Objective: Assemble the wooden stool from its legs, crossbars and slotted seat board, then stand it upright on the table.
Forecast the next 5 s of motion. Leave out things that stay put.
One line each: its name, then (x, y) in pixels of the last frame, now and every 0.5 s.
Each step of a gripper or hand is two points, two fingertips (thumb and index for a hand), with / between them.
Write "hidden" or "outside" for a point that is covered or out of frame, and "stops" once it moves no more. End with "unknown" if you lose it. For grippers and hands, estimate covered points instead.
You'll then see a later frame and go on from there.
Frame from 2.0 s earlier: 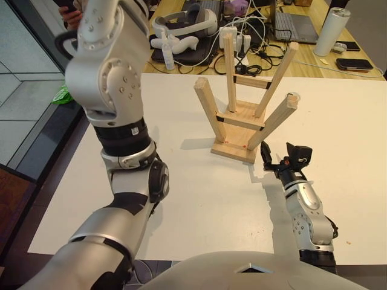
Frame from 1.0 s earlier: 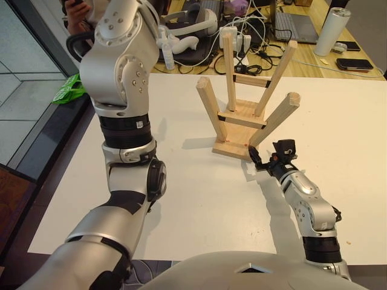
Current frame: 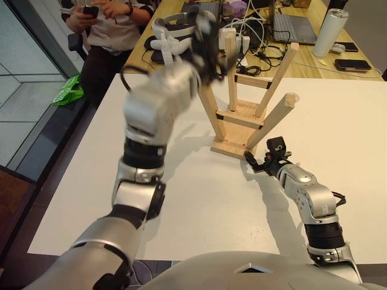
wooden stool: (242, 109) (244, 110) (244, 113) (246, 111) (243, 111) (237, 105) (237, 103) (247, 106) (258, 108) (269, 113) (281, 124)
left gripper: (203, 39)/(232, 48) (170, 23)/(199, 33) (189, 48)/(216, 59) outside (186, 47)/(216, 56) (127, 43)/(156, 51) (129, 69)/(153, 74) (185, 108)/(205, 111) (146, 108)/(169, 109) (96, 102)/(122, 103) (121, 79)/(150, 81)
right gripper: (246, 152)/(270, 144) (242, 153)/(266, 146) (244, 155)/(267, 147) (242, 153)/(266, 146) (244, 153)/(268, 146) (230, 157)/(244, 147) (247, 152)/(254, 147) (297, 131)/(302, 134) (329, 115)/(334, 118) (353, 116)/(357, 119) outside
hand on the left: (83, 8)/(96, 18) (57, 11)/(65, 19) (22, 15)/(13, 16) outside outside outside outside outside outside outside outside
hand on the right: (103, 7)/(93, 3) (72, 16)/(66, 14) (28, 24)/(24, 25) outside outside outside outside outside outside outside outside

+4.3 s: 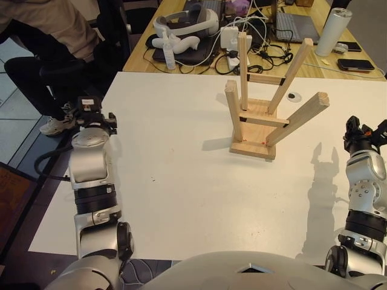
wooden stool: (264, 109) (276, 120) (289, 130) (301, 141) (295, 139) (281, 133) (245, 120) (238, 117) (238, 117) (239, 117) (239, 108)
left gripper: (86, 111)/(111, 112) (111, 88)/(139, 90) (137, 65)/(166, 67) (162, 42)/(193, 45) (164, 48)/(194, 50) (162, 55)/(191, 57) (138, 61)/(166, 59) (125, 82)/(149, 79) (135, 85)/(159, 83) (141, 85)/(166, 83) (140, 83)/(165, 81)
right gripper: (353, 116)/(357, 119) outside outside outside outside (309, 154)/(319, 149) (273, 134)/(280, 130) (280, 136)/(288, 132) (271, 149)/(279, 138) (251, 150)/(261, 138) (246, 128)/(256, 126)
hand on the left: outside outside outside (53, 1)/(65, 1) (91, 1)/(101, 2) (123, 1)/(131, 1) outside outside outside outside outside
hand on the right: outside outside outside (80, 1)/(73, 1) (105, 1)/(105, 1) (127, 1)/(135, 2) (139, 1)/(147, 1) (160, 0)/(169, 1) (166, 0)/(175, 1) stops

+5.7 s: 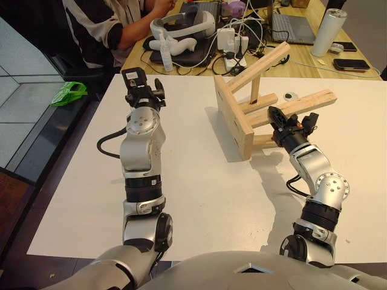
wooden stool: (259, 108) (270, 115) (271, 114) (271, 114) (271, 114) (271, 114) (271, 114) (270, 109) (266, 102) (258, 97) (248, 95)
left gripper: (131, 80)/(157, 78) (132, 79)/(158, 77) (149, 118)/(172, 115) (156, 134)/(179, 131) (159, 135)/(182, 131) (160, 135)/(183, 132) (160, 135)/(183, 132) (157, 132)/(180, 129) (154, 130)/(177, 127) (152, 129)/(176, 125) (150, 127)/(174, 124)
right gripper: (269, 107)/(273, 115) (278, 118)/(281, 127) (249, 126)/(271, 115) (241, 135)/(260, 103) (252, 143)/(258, 107) (258, 137)/(261, 113) (259, 130)/(261, 114) (259, 121)/(261, 106) (258, 110)/(261, 95) (256, 107)/(262, 95) (253, 108)/(264, 101)

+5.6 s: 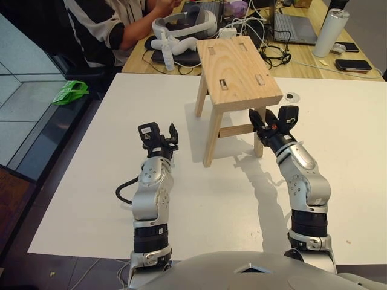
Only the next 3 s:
left gripper: (148, 126)/(172, 123) (149, 123)/(172, 120) (157, 117)/(179, 116) (148, 91)/(173, 92) (162, 102)/(184, 101) (167, 108)/(188, 108) (167, 111)/(189, 112)
right gripper: (250, 109)/(267, 109) (268, 117)/(297, 118) (278, 117)/(311, 119) (283, 98)/(319, 99) (286, 106)/(322, 107) (286, 114)/(320, 115) (285, 119)/(319, 120)
hand on the right: (172, 1)/(181, 1) (159, 1)/(168, 1) (153, 2)/(160, 3) (163, 7)/(171, 9) (164, 7)/(172, 10) (161, 12)/(168, 14) (157, 17)/(164, 19)

